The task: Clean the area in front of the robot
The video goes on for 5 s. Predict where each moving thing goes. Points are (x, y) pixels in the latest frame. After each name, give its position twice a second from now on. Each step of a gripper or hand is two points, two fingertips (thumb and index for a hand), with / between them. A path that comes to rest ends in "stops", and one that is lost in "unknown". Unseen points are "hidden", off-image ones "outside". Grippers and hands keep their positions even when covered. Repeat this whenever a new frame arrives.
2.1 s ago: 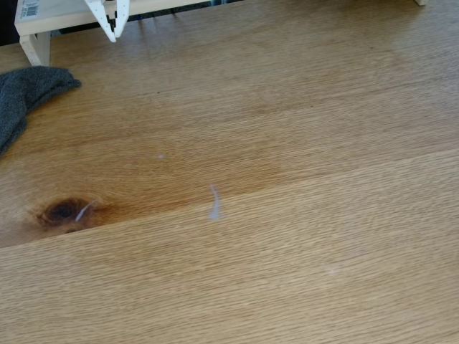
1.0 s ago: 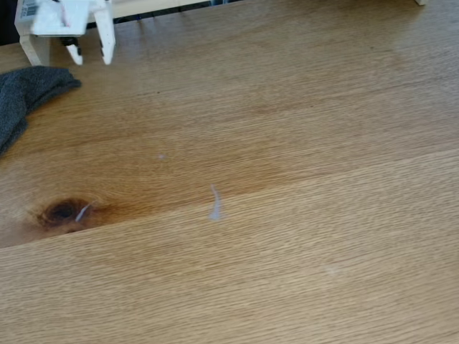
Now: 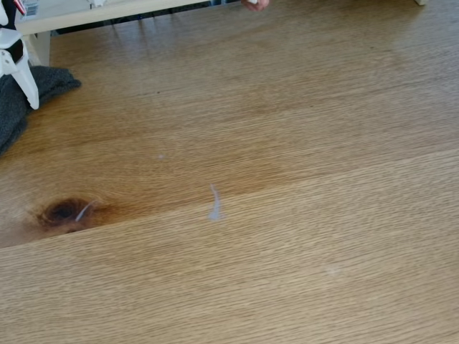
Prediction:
dark gray cloth: (23, 100) (23, 100) (20, 100) (19, 99) (27, 92) (168, 92) (221, 142) (234, 183) (191, 181) (168, 169) (174, 142)
white robot gripper: (0, 120)/(36, 109) (0, 131)/(36, 121) (1, 130)/(10, 123) (0, 125)/(3, 120) (0, 109)/(11, 107) (156, 94)/(168, 88) (218, 151)/(232, 135) (227, 197)/(241, 180) (182, 196)/(195, 182) (157, 184)/(170, 173) (164, 158)/(177, 148)
human hand: (265, 3)/(258, 9) (246, 1)/(242, 11) (270, 28)/(259, 21) (275, 5)/(267, 13) outside outside outside outside outside outside outside

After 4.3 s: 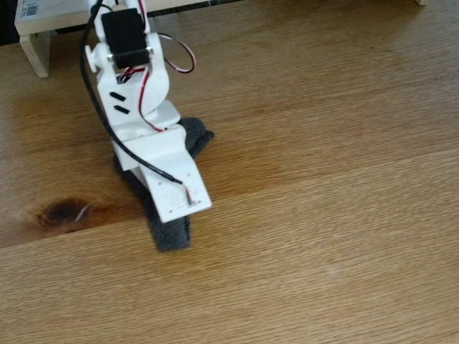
dark gray cloth: (165, 179) (172, 153) (178, 126) (187, 107) (184, 119) (116, 140) (111, 152) (34, 186) (33, 193) (109, 187) (186, 180)
white robot gripper: (154, 195)/(167, 183) (161, 168)/(174, 158) (169, 142)/(181, 132) (177, 123)/(190, 114) (172, 138)/(184, 126) (97, 153)/(111, 145) (92, 152)/(108, 148) (13, 197)/(27, 195) (16, 209)/(30, 208) (98, 202)/(112, 192) (181, 196)/(194, 177)
human hand: outside outside outside outside (455, 34)/(452, 49) (444, 10)/(427, 18) (458, 0)/(452, 9) (363, 55)/(351, 47) (426, 90)/(421, 80) outside outside

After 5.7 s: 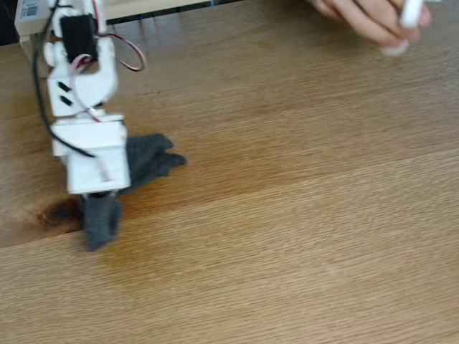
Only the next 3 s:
dark gray cloth: (117, 176) (40, 113) (21, 107) stops
white robot gripper: (89, 193)/(105, 188) (19, 135)/(36, 131) (22, 110)/(40, 105) (75, 66)/(83, 63) (123, 39)/(128, 34) stops

